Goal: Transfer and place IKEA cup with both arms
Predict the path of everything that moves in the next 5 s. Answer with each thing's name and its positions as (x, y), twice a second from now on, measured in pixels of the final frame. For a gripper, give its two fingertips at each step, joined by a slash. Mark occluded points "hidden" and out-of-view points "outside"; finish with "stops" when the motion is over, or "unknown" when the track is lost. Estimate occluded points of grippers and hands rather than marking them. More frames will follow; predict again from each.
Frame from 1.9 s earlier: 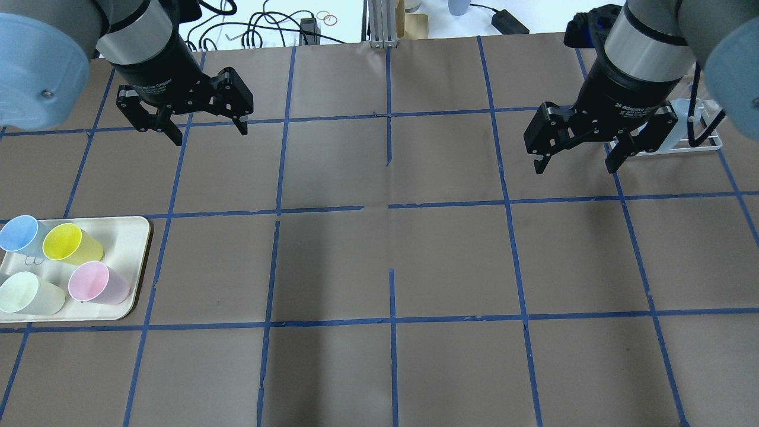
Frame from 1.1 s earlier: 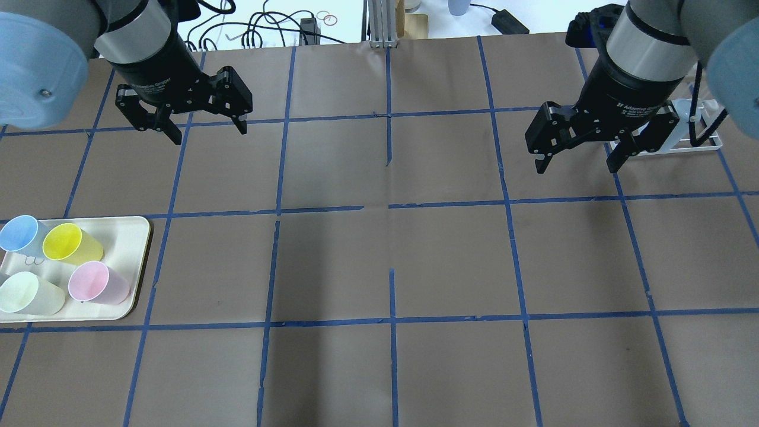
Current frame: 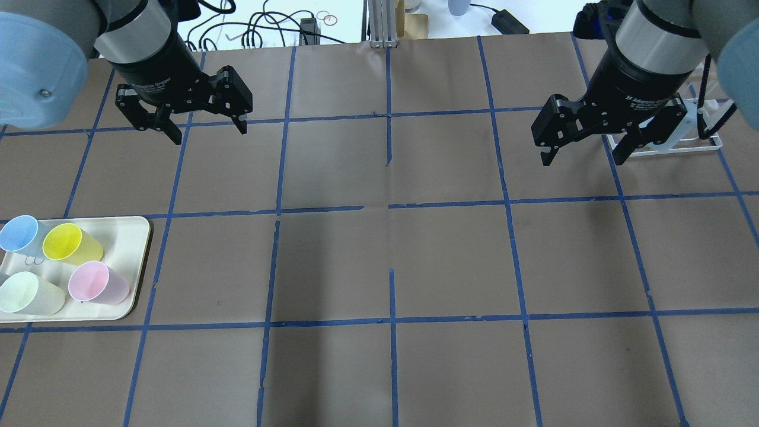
robot's right gripper: (549, 161)/(614, 160) (628, 140)/(691, 137) (685, 132)/(742, 124) (699, 122)/(750, 109) (691, 120)/(736, 104) (683, 121)/(725, 103) (675, 124)/(715, 107) (671, 125)/(704, 109) (668, 125)/(702, 109) (662, 125)/(694, 109) (662, 125)/(692, 111)

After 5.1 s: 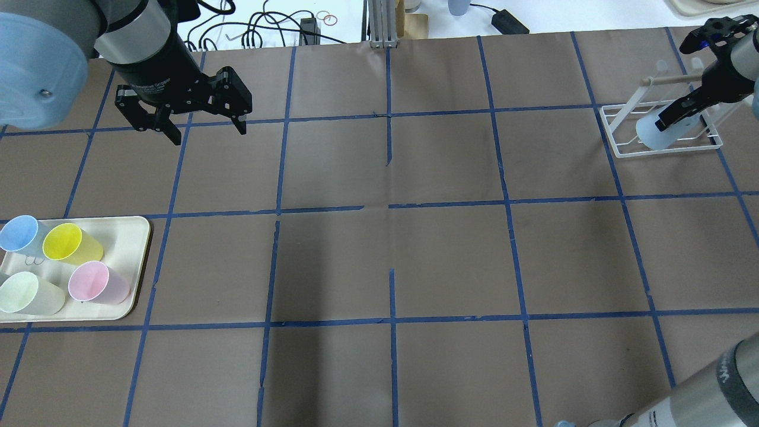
light blue cup: (665, 126) (670, 121) (681, 116) (694, 112) (705, 109) (677, 109) (578, 113) (454, 90) (373, 50) (358, 51) (356, 62)
robot's left gripper: (182, 139)/(241, 129) (182, 139)/(241, 129) (182, 139)/(241, 129) (181, 139)/(240, 128) (179, 137)/(238, 126) (161, 134)/(217, 118) (142, 141)/(187, 114) (176, 147)/(204, 111) (236, 143)/(249, 99) (274, 118)/(278, 65) (292, 81)/(291, 24)
robot's right gripper: (662, 125)/(691, 112) (665, 124)/(692, 111) (678, 114)/(706, 101) (690, 110)/(720, 95) (709, 104)/(742, 88) (685, 108)/(716, 92) (563, 108)/(592, 102) (435, 86)/(464, 98) (378, 30)/(399, 64) (369, 32)/(378, 74) (367, 45)/(375, 86)

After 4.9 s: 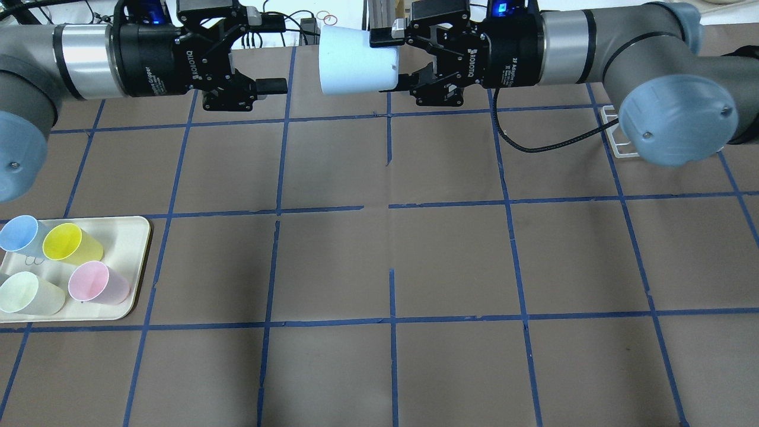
light blue cup: (358, 61) (343, 73) (341, 75) (340, 77) (339, 81) (336, 83) (323, 96) (282, 145) (215, 176) (155, 204) (120, 225)
robot's left gripper: (287, 83)/(285, 26) (310, 78)/(311, 21) (323, 83)/(327, 30) (336, 73)/(339, 50) (337, 66)/(338, 58) (336, 61)/(337, 59) (330, 69)/(330, 67) (295, 128)/(296, 127) (223, 174)/(224, 173) (167, 203)/(169, 202) (138, 219)/(139, 219)
robot's right gripper: (369, 43)/(377, 83) (353, 57)/(362, 96) (352, 57)/(361, 97) (352, 57)/(361, 97) (352, 54)/(361, 97) (373, 32)/(382, 93) (428, 26)/(436, 85) (452, 80)/(479, 126) (498, 131)/(546, 163) (548, 170)/(614, 186) (562, 172)/(633, 181)

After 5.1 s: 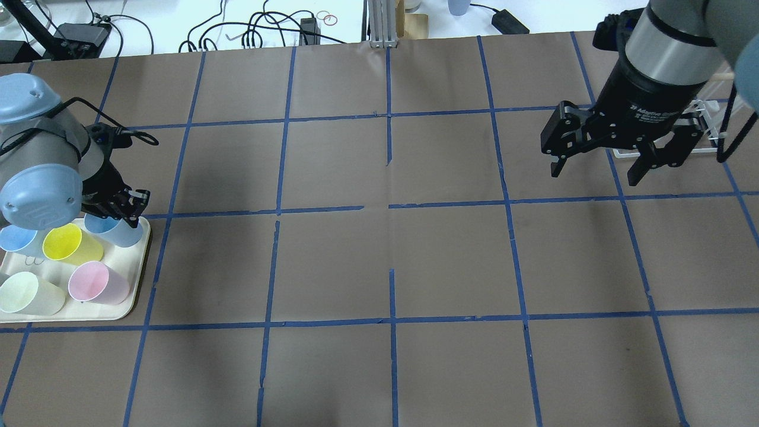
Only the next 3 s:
light blue cup: (115, 228) (109, 239) stops
robot's left gripper: (134, 222)/(136, 222) (125, 235)/(128, 235) (113, 234)/(138, 233) (101, 195)/(150, 195) (132, 147)/(189, 144) (173, 133)/(233, 130) (192, 141)/(251, 138)
robot's right gripper: (558, 173)/(628, 181) (537, 182)/(605, 187) (539, 167)/(607, 172) (545, 164)/(612, 169) stops

